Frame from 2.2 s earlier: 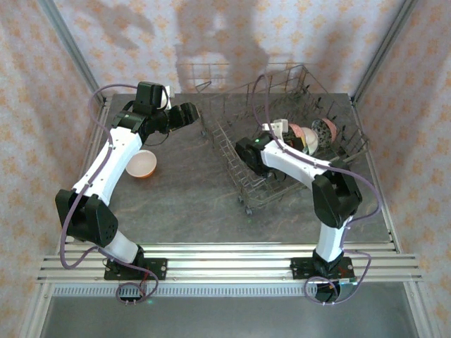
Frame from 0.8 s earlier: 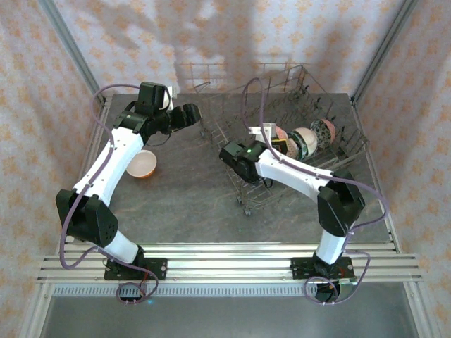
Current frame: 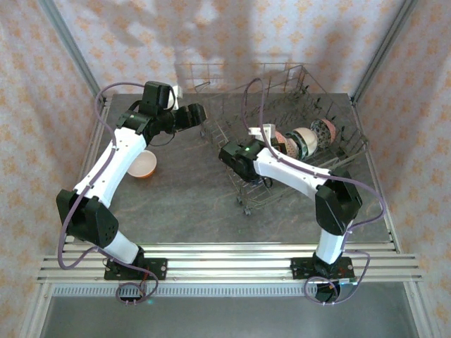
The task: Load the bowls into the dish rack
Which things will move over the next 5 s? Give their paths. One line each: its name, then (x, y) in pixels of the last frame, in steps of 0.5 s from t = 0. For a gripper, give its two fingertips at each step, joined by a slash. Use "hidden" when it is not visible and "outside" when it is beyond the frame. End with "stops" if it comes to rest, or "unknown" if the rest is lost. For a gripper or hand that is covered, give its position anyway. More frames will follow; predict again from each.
pink bowl: (278, 142) (287, 136) (302, 125) (319, 122) (325, 122) (322, 123) (320, 124) (321, 125) (323, 126) (320, 127) (316, 128)
robot's left gripper: (186, 122)/(203, 115) (194, 119)/(211, 113) (208, 123)/(226, 119) (217, 124)/(227, 122) (217, 123)/(221, 122) (212, 120)/(215, 119) stops
robot's right gripper: (285, 145)/(285, 145) (292, 137)/(292, 137) (311, 125)/(311, 125) (335, 122)/(335, 122) (332, 120)/(332, 120) (332, 117)/(332, 117) (322, 118)/(322, 118) (324, 119)/(324, 119) (325, 120)/(325, 120) (321, 124)/(322, 123) (316, 125)/(318, 124)

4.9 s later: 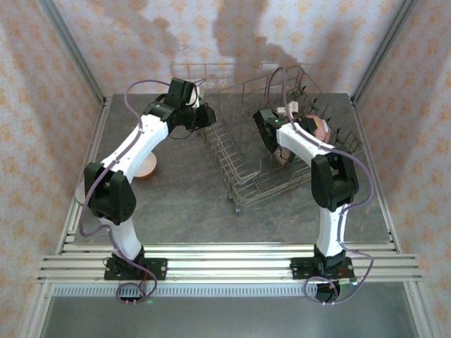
orange bowl with white inside: (142, 164) (142, 164) (142, 164) (142, 164) (142, 164) (142, 164) (142, 164) (142, 164) (142, 164) (145, 161) (151, 158)
robot's left gripper: (211, 120)/(214, 119) (211, 120)/(214, 119) (211, 120)/(214, 119) (211, 120)/(213, 119) (210, 120)/(213, 118) (204, 119)/(213, 116) (160, 119)/(180, 110) (139, 171)/(153, 154) (138, 179)/(149, 163) (139, 183)/(145, 172) (144, 177)/(145, 175)
robot's right gripper: (317, 125)/(318, 124) (312, 127)/(314, 126) (306, 130)/(309, 129) (305, 129)/(312, 126) (300, 125)/(308, 123) (304, 121)/(316, 118) (305, 118)/(320, 115) (297, 112)/(312, 109) (296, 112)/(312, 107) (292, 112)/(308, 108) (290, 114)/(305, 110)

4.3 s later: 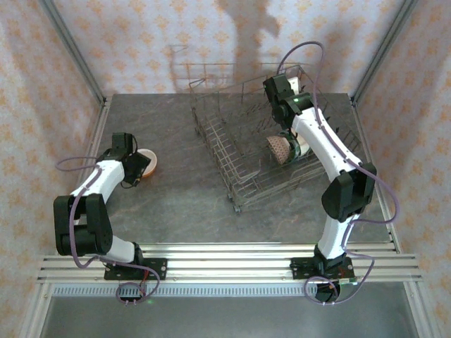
orange bowl with white inside: (142, 163) (149, 159) (155, 156) (172, 138) (197, 111) (223, 84) (230, 88) (238, 89) (252, 86) (274, 80) hidden
robot's left gripper: (137, 177)/(145, 164) (142, 178)/(145, 173) (146, 174)/(146, 174) (157, 121)/(157, 121) (189, 94)/(190, 94) (206, 89)/(206, 89) (214, 91)/(215, 91) (219, 93)/(226, 91) (209, 93)/(230, 88) (168, 109)/(189, 100) (157, 119)/(177, 108)
robot's right gripper: (294, 112)/(309, 108) (290, 114)/(305, 110) (288, 113)/(303, 109) (269, 93)/(284, 91) (240, 85)/(252, 85) (242, 83)/(252, 85) (246, 88)/(249, 88) (256, 92)/(256, 92) (267, 89)/(267, 89) (299, 85)/(299, 85) (313, 90)/(313, 90)

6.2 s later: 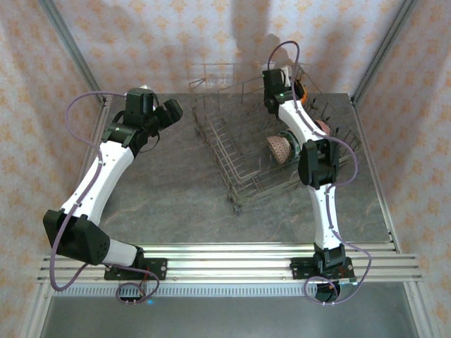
orange bowl with white inside: (295, 96) (292, 100) (290, 103) (289, 104) hidden (289, 104) (289, 104) (289, 104) hidden hidden hidden
pale mauve bowl: hidden hidden hidden (91, 191) (91, 191) hidden (100, 189) (120, 183) (137, 177) (141, 175) (141, 175)
orange and blue floral bowl: hidden hidden hidden (94, 193) hidden hidden (101, 192) (121, 185) (138, 178) (142, 176) (142, 176)
robot's left gripper: (155, 120)/(175, 108) (156, 120)/(175, 108) (146, 132)/(165, 118) (113, 168)/(130, 151) (100, 179)/(123, 167) (99, 189)/(119, 180) (111, 189)/(117, 187) (135, 180)/(137, 179) (152, 172)/(161, 168) stops
robot's right gripper: (301, 90)/(301, 90) (290, 100)/(298, 95) (284, 98)/(301, 92) (288, 94)/(308, 92) (285, 112)/(305, 110) (286, 110)/(306, 107) (284, 104)/(304, 101) (283, 106)/(302, 103) (282, 116)/(301, 114) stops

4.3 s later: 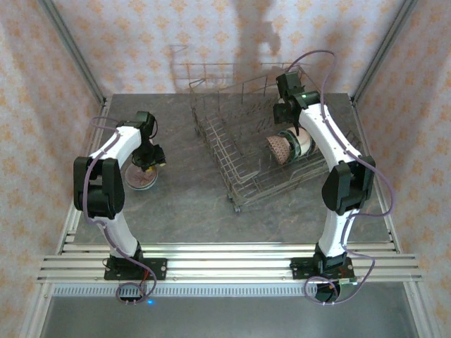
pale mauve bowl: (141, 175) (141, 175) (141, 174) (141, 174) (141, 174) (141, 164) (141, 150) (151, 130) (161, 111) (161, 109) hidden
robot's left gripper: (152, 169)/(161, 165) (153, 169)/(157, 167) (152, 169)/(158, 167) (153, 167)/(157, 166) (155, 168)/(156, 168) (153, 162)/(153, 162) (147, 143)/(147, 143) (156, 113)/(156, 113) (161, 97)/(161, 96) stops
robot's right gripper: (283, 116)/(302, 114) (282, 116)/(301, 114) (280, 116)/(299, 113) (278, 115)/(297, 112) (277, 115)/(297, 112) (275, 112)/(294, 109) (257, 98)/(275, 97) (202, 110)/(217, 105) (176, 123)/(189, 116) (171, 115)/(180, 112) (178, 107)/(178, 107)

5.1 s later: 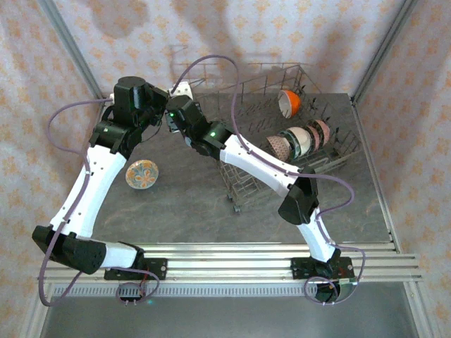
robot's left gripper: (163, 94)/(163, 94) (163, 93)/(163, 92) (160, 93)/(162, 86) (155, 84)/(164, 66) (156, 88)/(168, 73) (170, 111)/(183, 99) (171, 114)/(185, 103) (172, 115)/(186, 105) (172, 119)/(186, 108) stops
robot's right gripper: (178, 106)/(178, 106) (179, 104)/(179, 104) (181, 102)/(181, 102) (202, 90)/(202, 90) (254, 76)/(254, 76) (292, 86)/(292, 86) (287, 95)/(287, 95) (288, 95)/(288, 95) (290, 93)/(290, 93) (290, 99)/(290, 99) (282, 102)/(282, 102)

